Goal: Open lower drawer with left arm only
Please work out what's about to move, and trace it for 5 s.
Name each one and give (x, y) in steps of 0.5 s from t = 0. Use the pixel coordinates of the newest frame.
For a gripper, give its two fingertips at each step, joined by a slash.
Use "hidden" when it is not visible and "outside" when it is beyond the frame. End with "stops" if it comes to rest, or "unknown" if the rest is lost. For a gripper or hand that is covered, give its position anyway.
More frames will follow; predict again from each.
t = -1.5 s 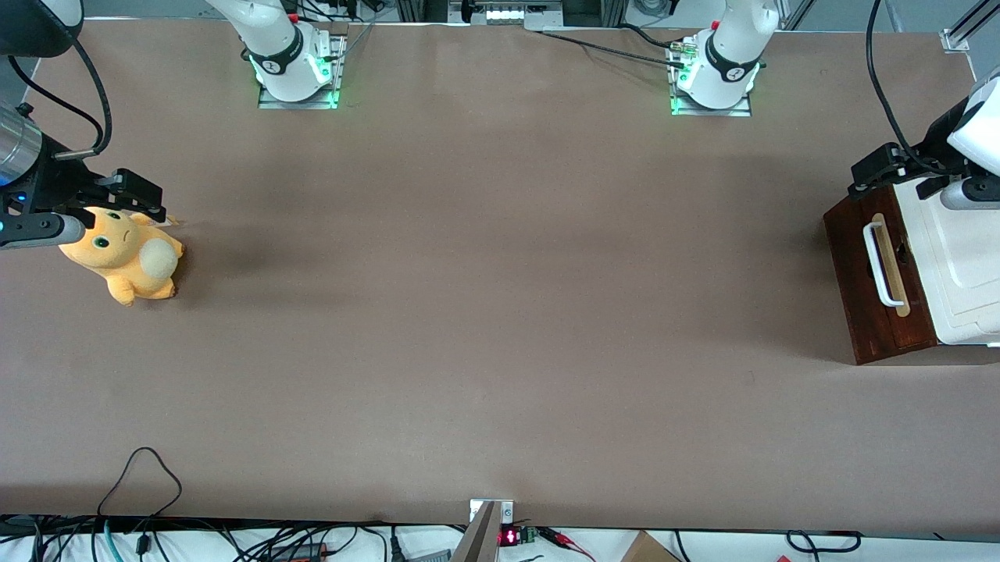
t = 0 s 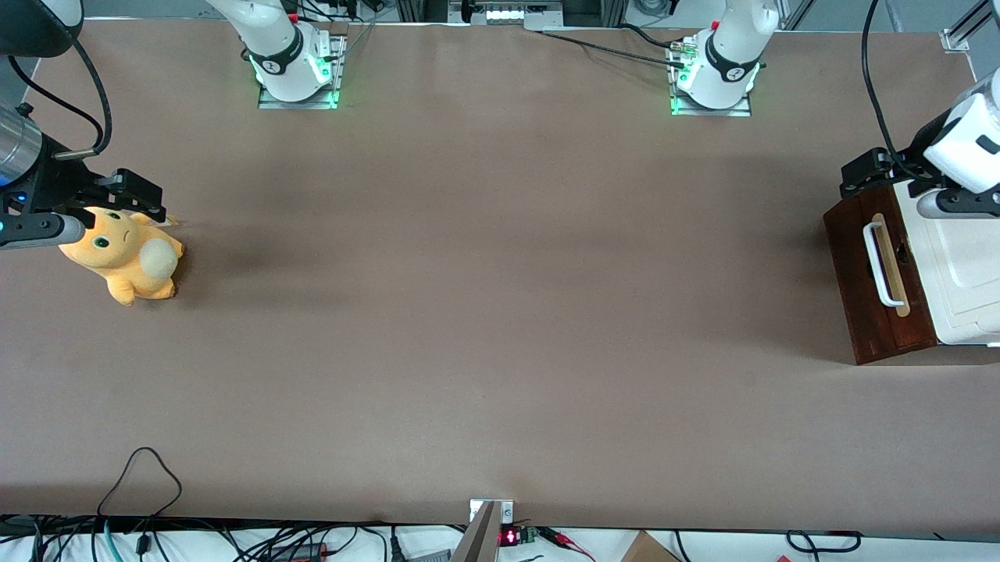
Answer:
gripper: (845, 192)/(909, 192) (833, 207)/(905, 191) (830, 227)/(884, 206) (832, 236)/(875, 220) (859, 257)/(897, 244) (862, 266)/(897, 256) (870, 266)/(896, 259) (879, 264)/(897, 259) (883, 263)/(895, 259) stops

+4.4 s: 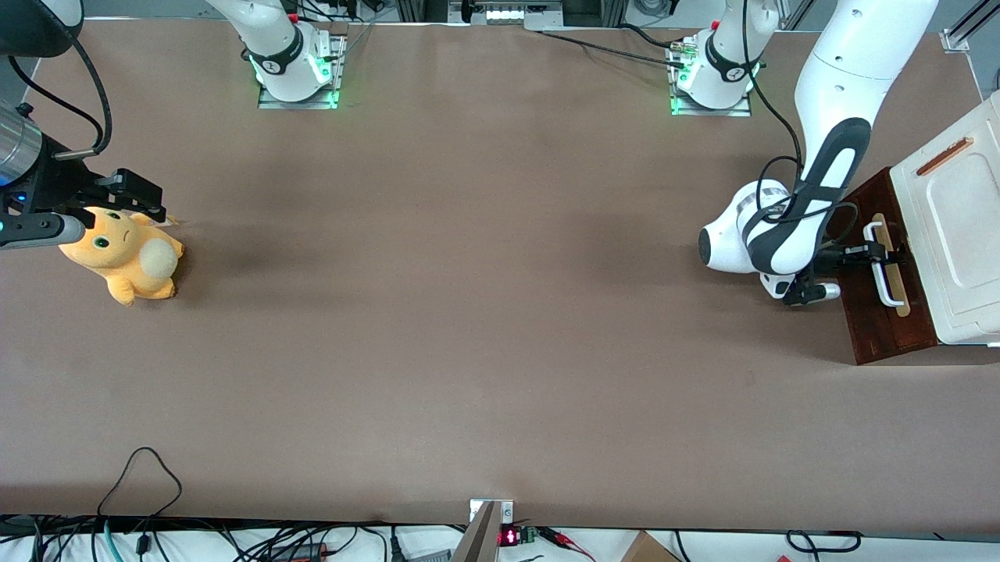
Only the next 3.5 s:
wooden drawer with white handle: (942, 264) (942, 264) (934, 264) (892, 267) (883, 267) stops
gripper: (886, 262)/(898, 258) (887, 261)/(895, 259) (880, 263)/(887, 261) (839, 267)/(845, 265) (825, 269)/(831, 267) (794, 269)/(823, 258) (793, 248)/(856, 235) (840, 206)/(902, 204)

